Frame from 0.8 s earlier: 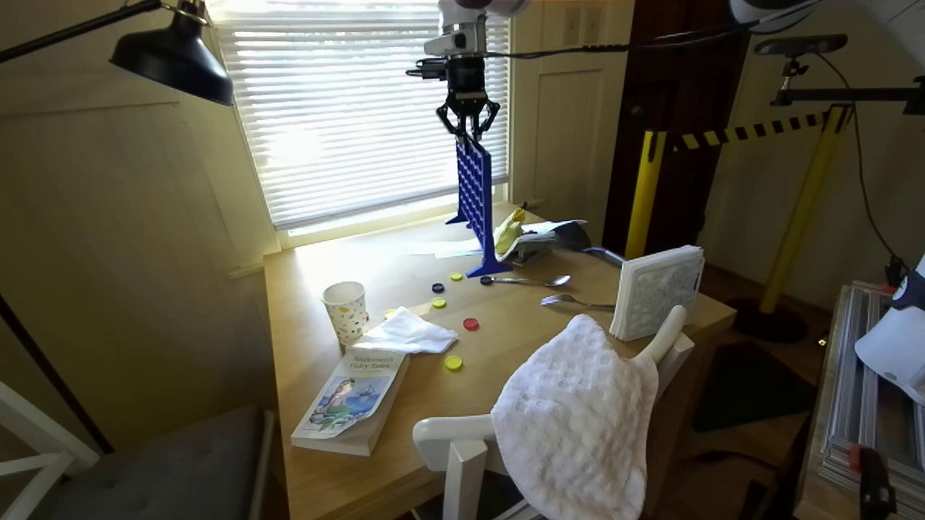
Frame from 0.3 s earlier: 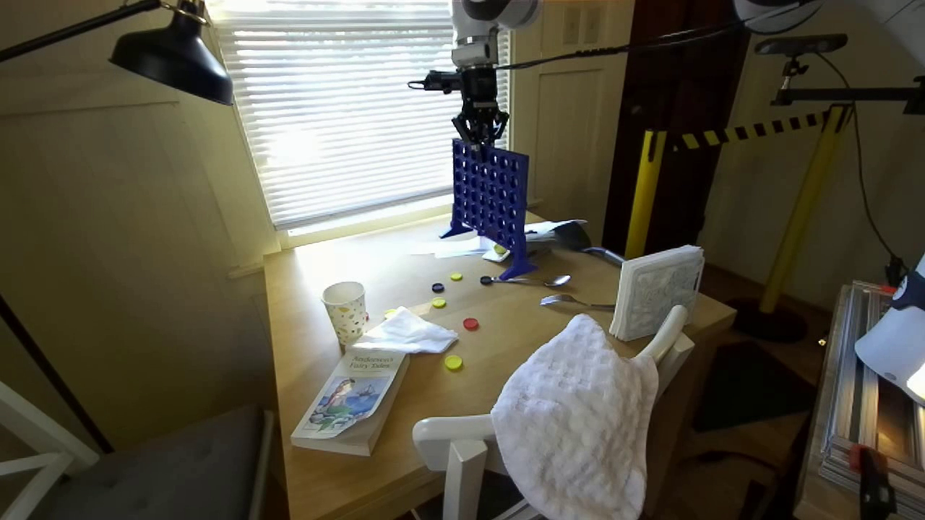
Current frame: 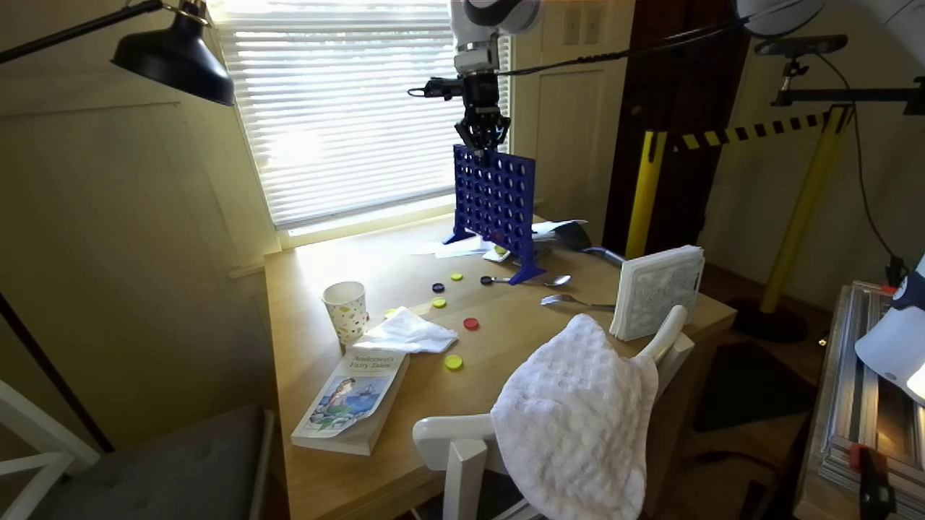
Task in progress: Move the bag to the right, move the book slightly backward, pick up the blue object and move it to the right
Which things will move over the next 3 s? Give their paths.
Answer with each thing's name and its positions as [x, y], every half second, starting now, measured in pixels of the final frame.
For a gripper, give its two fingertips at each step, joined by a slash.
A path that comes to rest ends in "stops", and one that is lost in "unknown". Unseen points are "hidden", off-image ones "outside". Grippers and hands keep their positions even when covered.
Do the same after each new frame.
blue Connect Four grid: [493, 204] [506, 210] [501, 217] [494, 223] [490, 229] stops
gripper: [487, 167]/[492, 166] [501, 176]/[506, 175] [495, 180]/[500, 178] [486, 188]/[492, 187] [488, 192]/[493, 191] [485, 194]/[501, 192] [463, 165]/[497, 163]

